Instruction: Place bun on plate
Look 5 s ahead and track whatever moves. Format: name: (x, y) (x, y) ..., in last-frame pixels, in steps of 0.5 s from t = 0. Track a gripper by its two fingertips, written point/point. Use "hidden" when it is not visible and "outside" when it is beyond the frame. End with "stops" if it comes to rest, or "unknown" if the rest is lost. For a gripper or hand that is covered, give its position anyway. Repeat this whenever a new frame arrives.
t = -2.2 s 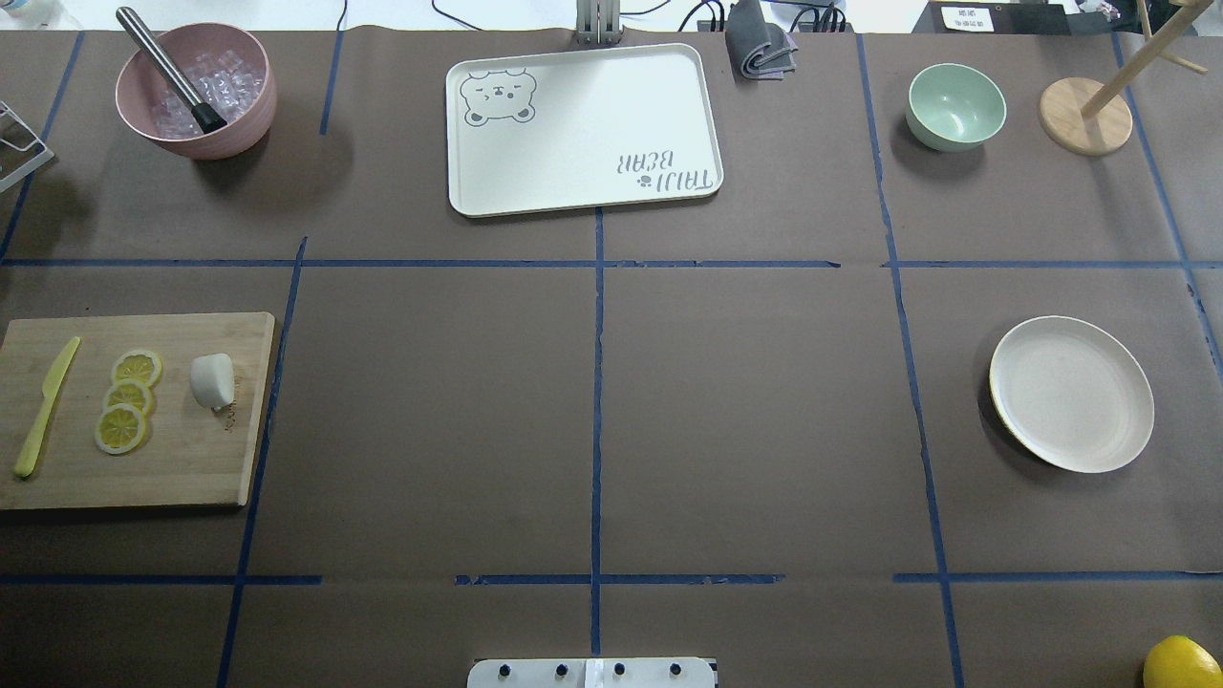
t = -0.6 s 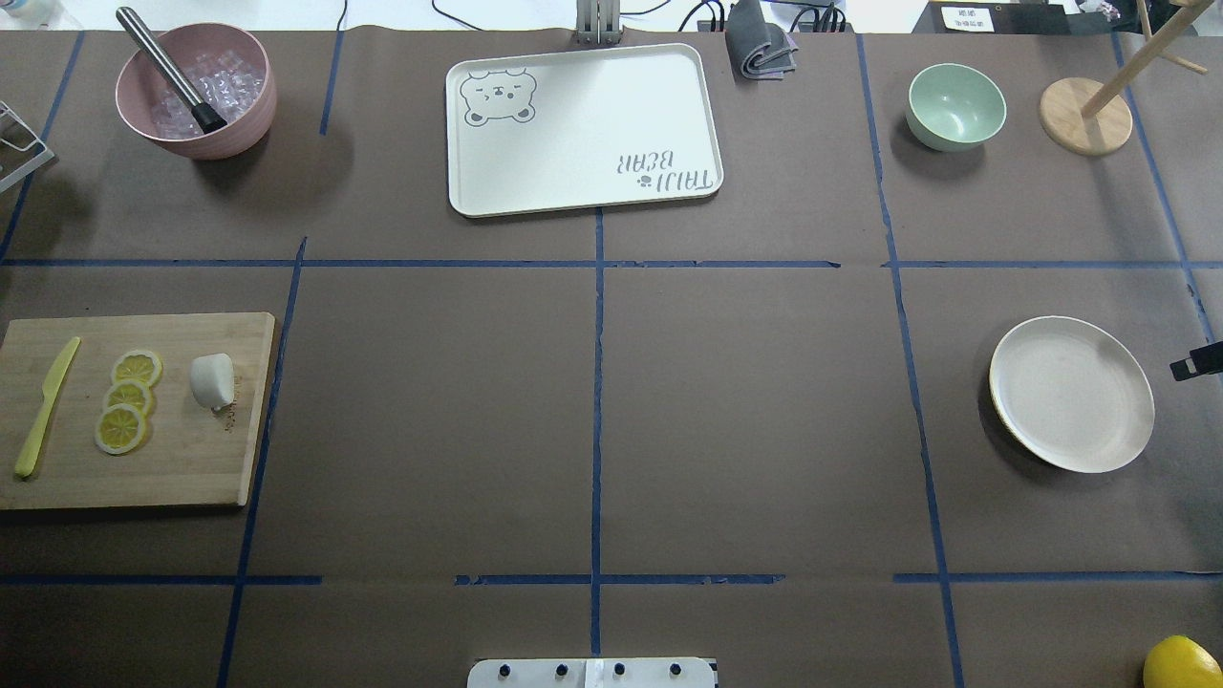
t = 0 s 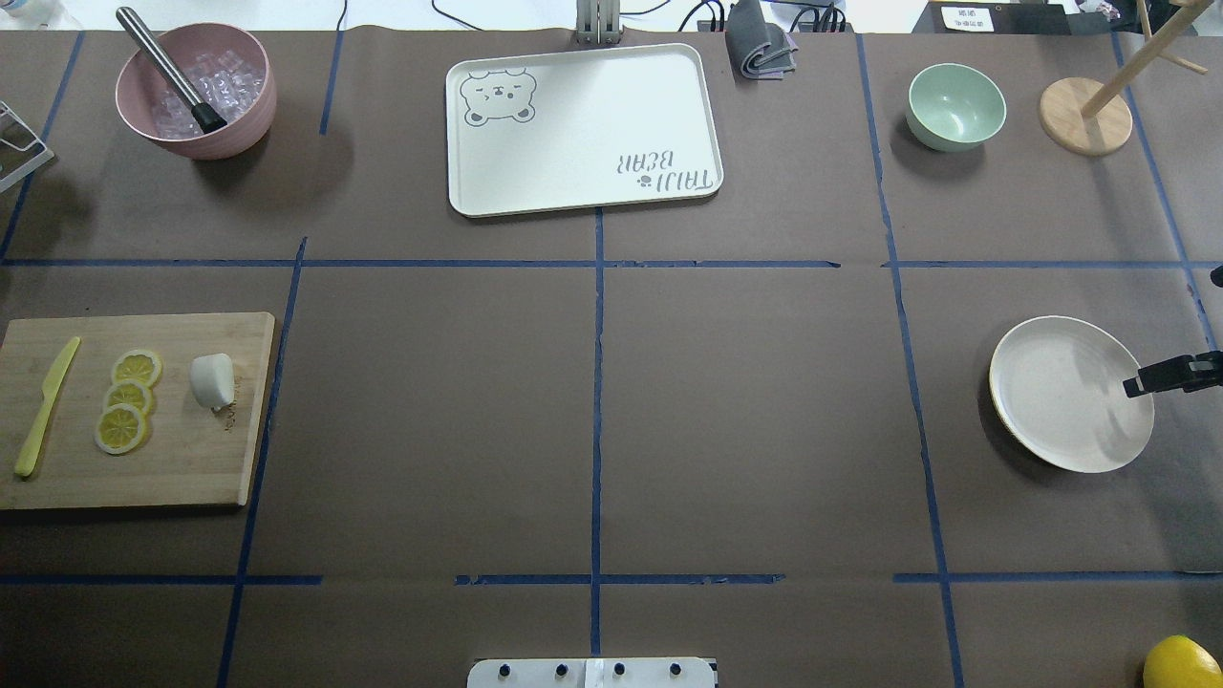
round white plate: (1072, 394) (1069, 393) (1036, 372) (907, 332) (721, 331) (605, 368) (591, 387) stops
robot's right gripper: (1125, 389)/(1181, 384) (1121, 387)/(1145, 385) (1103, 361)/(1106, 361) (992, 323)/(994, 323) (784, 328)/(787, 329) (672, 378)/(675, 379) (665, 395)/(670, 396) (679, 348)/(740, 363) (818, 277)/(891, 283) (1050, 271)/(1126, 254) outside

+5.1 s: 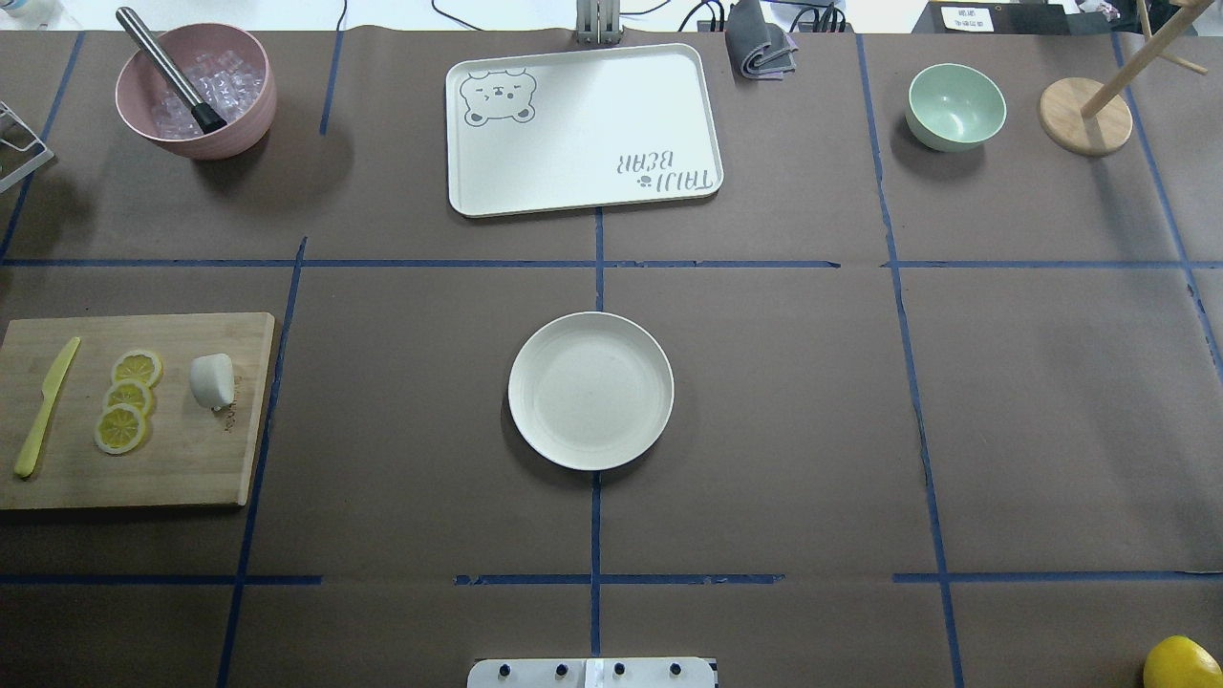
small white bun: (212, 380) (212, 380) (212, 380) (212, 382) (211, 384) (213, 384) (284, 351) (438, 376) (508, 387) (552, 391) (596, 396)
robot's left gripper: outside outside/(18, 265) (92, 313)/(164, 311) (157, 363)/(225, 357) (174, 389)/(239, 384) (209, 389)/(229, 387) (283, 350)/(291, 350) (438, 377)/(445, 376) (578, 394)/(584, 392) (590, 399)/(614, 393) (569, 397)/(636, 380)

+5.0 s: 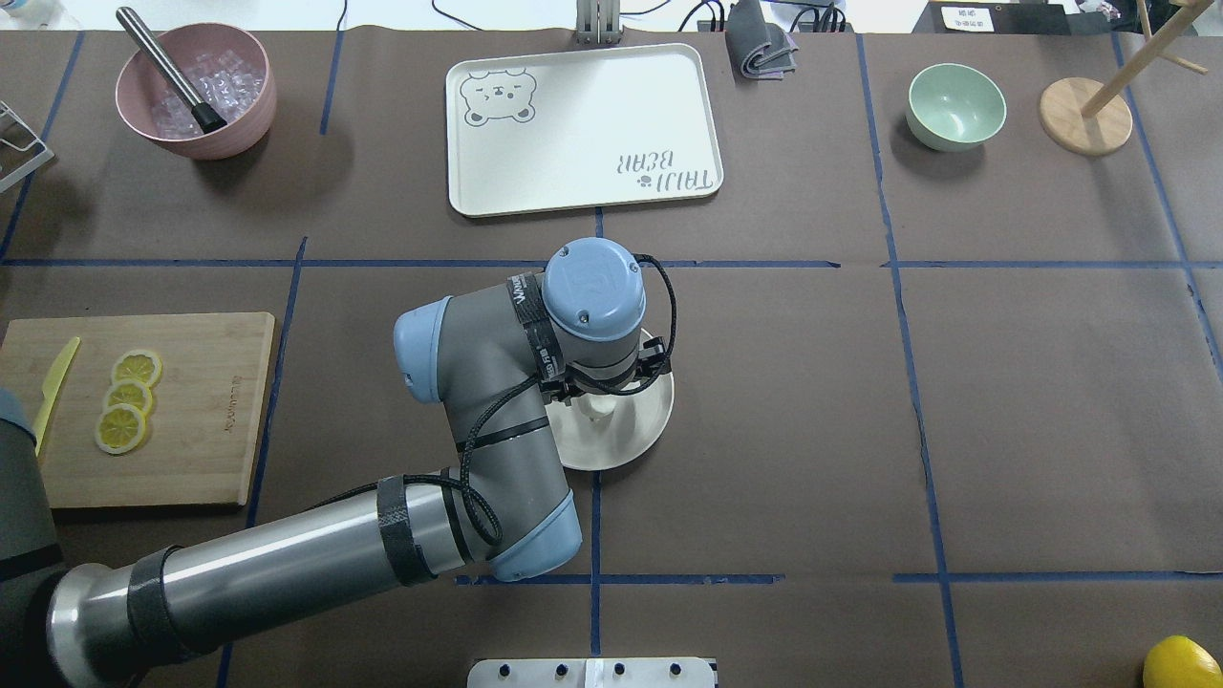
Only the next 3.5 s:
robot's left gripper: (569, 397)/(636, 380) (559, 386)/(629, 370) (405, 351)/(483, 352) (112, 288)/(190, 308) outside outside outside outside

